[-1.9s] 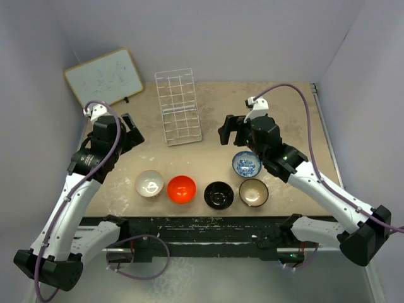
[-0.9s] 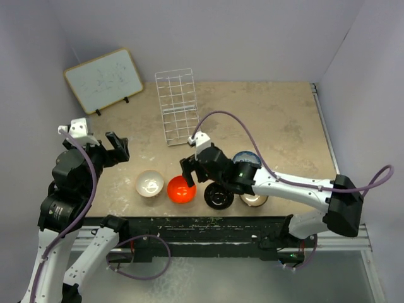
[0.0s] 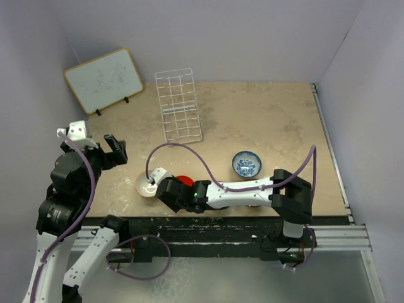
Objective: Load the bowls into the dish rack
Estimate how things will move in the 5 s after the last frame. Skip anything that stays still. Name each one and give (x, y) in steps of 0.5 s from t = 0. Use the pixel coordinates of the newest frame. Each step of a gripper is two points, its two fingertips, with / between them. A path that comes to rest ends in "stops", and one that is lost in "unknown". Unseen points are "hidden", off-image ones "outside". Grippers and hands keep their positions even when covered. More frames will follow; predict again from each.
orange bowl: (181, 189) (181, 189) (185, 186) (188, 159) (188, 145) (187, 131) (182, 131) (179, 132) (191, 127) (211, 121) (220, 116)
white wire dish rack: (179, 107) (179, 107) (179, 107) (179, 107) (179, 107) (179, 107) (179, 107) (179, 107) (187, 103) (200, 97) (204, 95)
robot's left gripper: (96, 145)/(123, 141) (96, 145)/(123, 141) (96, 146)/(123, 142) (97, 146)/(124, 143) (105, 144)/(131, 141) (108, 145)/(133, 142) (108, 145)/(134, 143) (108, 147)/(134, 145) (108, 147)/(134, 146) (110, 146)/(136, 145) (114, 145)/(139, 144)
robot's right gripper: (171, 201)/(177, 193) (173, 202)/(178, 196) (175, 195)/(175, 195) (185, 150)/(185, 150) (187, 127)/(187, 127) (184, 124)/(184, 124) (175, 118)/(175, 118) (176, 123)/(176, 123) (189, 118)/(189, 118) (214, 110)/(214, 110) (220, 109)/(220, 109)

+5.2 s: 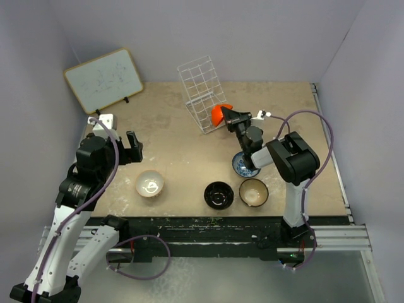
orange bowl: (222, 114) (220, 109) (214, 107) (215, 111) (213, 113) (221, 109) (226, 104) stops
robot's right gripper: (222, 108)/(222, 108) (223, 102)/(223, 102) (216, 101)/(216, 101) (216, 104)/(216, 104) (215, 105)/(215, 105) (228, 98)/(228, 98) (225, 97)/(225, 97) (223, 98)/(223, 101) (223, 104)/(223, 109) (223, 105)/(224, 114) (228, 112)/(232, 122)

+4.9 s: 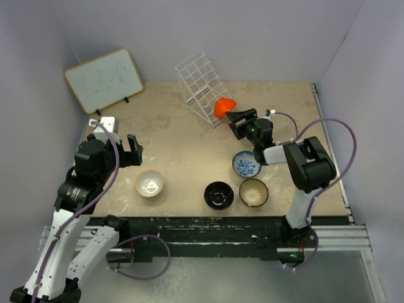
blue and white patterned bowl: (247, 164) (247, 164) (247, 164) (247, 164) (243, 153) (239, 143) (232, 118) (224, 106) (218, 89) stops
robot's right gripper: (226, 113)/(229, 123) (233, 127)/(245, 133) (225, 162)/(240, 160) (229, 161)/(235, 160) (232, 164)/(236, 163) (234, 162)/(234, 162) (232, 98)/(232, 98) (223, 89)/(223, 89) (220, 84)/(220, 84) (221, 86)/(221, 86) (223, 85)/(223, 85)

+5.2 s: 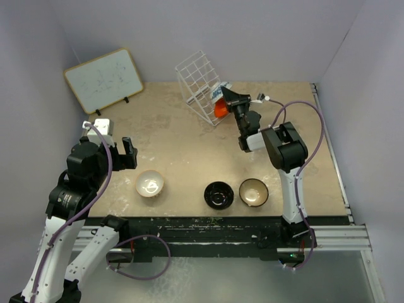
robot's right gripper: (223, 88)/(223, 88) (221, 89)/(221, 89) (220, 89)/(220, 89) (219, 87)/(219, 87) (221, 83)/(221, 83) (222, 87)/(222, 87) (221, 91)/(221, 91) (221, 94)/(221, 96) (223, 93)/(222, 97) (225, 97)/(223, 102) (229, 104)/(227, 110)

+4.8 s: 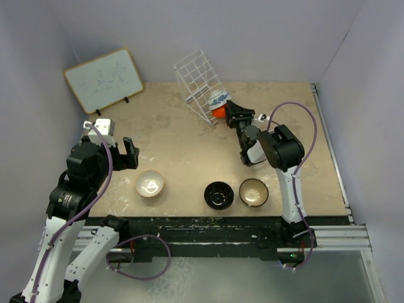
brown bowl with beige interior: (254, 193) (254, 193) (254, 193) (254, 193) (254, 193) (254, 192) (255, 190) (256, 187) (253, 173) (234, 122) (219, 81)
robot's right gripper: (228, 101)/(226, 106) (232, 102)/(230, 108) (234, 102)/(238, 106) (228, 157)/(240, 157) (236, 181)/(248, 181) (235, 182)/(244, 184) (238, 183)/(246, 185) (242, 184)/(242, 184) (241, 169)/(241, 169) (223, 124)/(223, 124) (220, 76)/(220, 76)

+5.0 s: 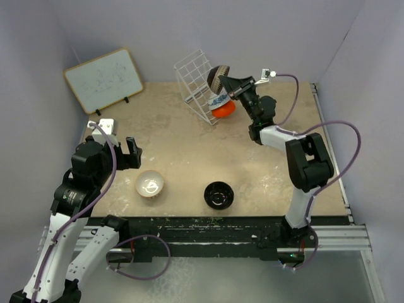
brown bowl with beige interior: (218, 80) (208, 76) (210, 85) (212, 88) (213, 88) (215, 91) stops
robot's right gripper: (220, 76)/(220, 76) (212, 73)/(212, 73) (214, 80)/(214, 80) (216, 84)/(216, 84) (218, 86)/(217, 86) (219, 91)/(218, 94) (221, 94)/(220, 98) (225, 98)/(223, 102) (210, 106)/(214, 109) (197, 178)/(207, 174) (202, 202)/(210, 198)

